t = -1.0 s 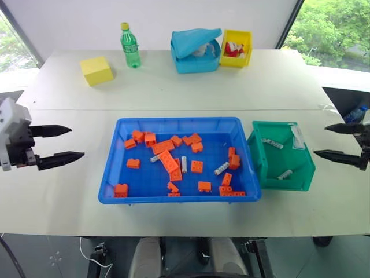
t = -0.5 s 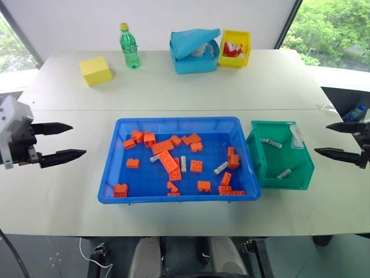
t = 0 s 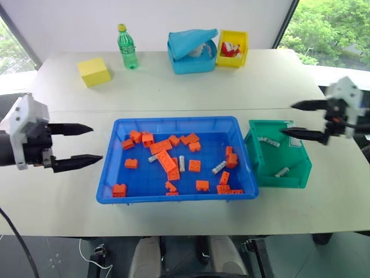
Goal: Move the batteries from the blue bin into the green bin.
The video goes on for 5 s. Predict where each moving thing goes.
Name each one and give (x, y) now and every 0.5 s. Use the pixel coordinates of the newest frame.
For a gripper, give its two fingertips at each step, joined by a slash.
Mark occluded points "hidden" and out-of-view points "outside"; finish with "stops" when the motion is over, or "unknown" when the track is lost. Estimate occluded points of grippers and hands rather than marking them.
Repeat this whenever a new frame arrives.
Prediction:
long orange toy brick: (168, 162) (168, 162) (168, 156) (166, 152) (165, 152) (164, 149) (131, 182) (137, 184) stops
grey battery: (156, 158) (156, 158) (156, 158) (156, 158) (156, 158) (156, 158) hidden (155, 160) (157, 153) (161, 142) (270, 123)
left gripper: (94, 129)/(103, 157) (113, 152)/(116, 183) (114, 149)/(118, 179) (113, 145)/(120, 173) (112, 140)/(119, 169) (111, 140)/(119, 168) (112, 140)/(119, 168) (112, 140)/(119, 168) (116, 139)/(122, 168) (123, 138)/(128, 167) (145, 136)/(149, 163)
right gripper: (290, 106)/(280, 131) (188, 136)/(182, 160) (178, 142)/(172, 159) (170, 146)/(165, 160) (168, 149)/(164, 162) (168, 146)/(163, 156) (135, 179)/(128, 193) (157, 160)/(151, 175) (162, 150)/(158, 160) (162, 139)/(160, 146) (272, 121)/(268, 127)

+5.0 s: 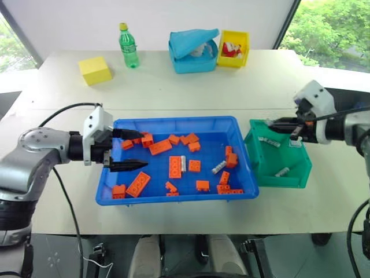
grey battery: (270, 123) (268, 155) hidden hidden (271, 156) (268, 154) hidden hidden hidden hidden (271, 148)
grey battery: (184, 164) (184, 164) (184, 164) (188, 159) (231, 122) (269, 161) (268, 175) stops
grey battery: (220, 168) (220, 168) (220, 168) (220, 168) (220, 168) (220, 168) (220, 168) (220, 168) (228, 168) (248, 168) (268, 168)
left gripper: (145, 136)/(149, 163) (151, 137)/(155, 165) (149, 145)/(152, 174) (147, 142)/(152, 172) (156, 141)/(161, 170) (167, 137)/(169, 165) (164, 134)/(168, 163) (158, 134)/(164, 162) (155, 132)/(163, 159) (155, 128)/(162, 154) (154, 124)/(161, 149)
right gripper: (272, 121)/(268, 127) (245, 101)/(234, 122) (191, 150)/(188, 174) (189, 149)/(187, 169) (230, 111)/(222, 128) (269, 132)/(256, 152) (228, 127)/(231, 155) (215, 143)/(223, 169) (218, 147)/(224, 170) (246, 141)/(243, 159) (275, 134)/(262, 149)

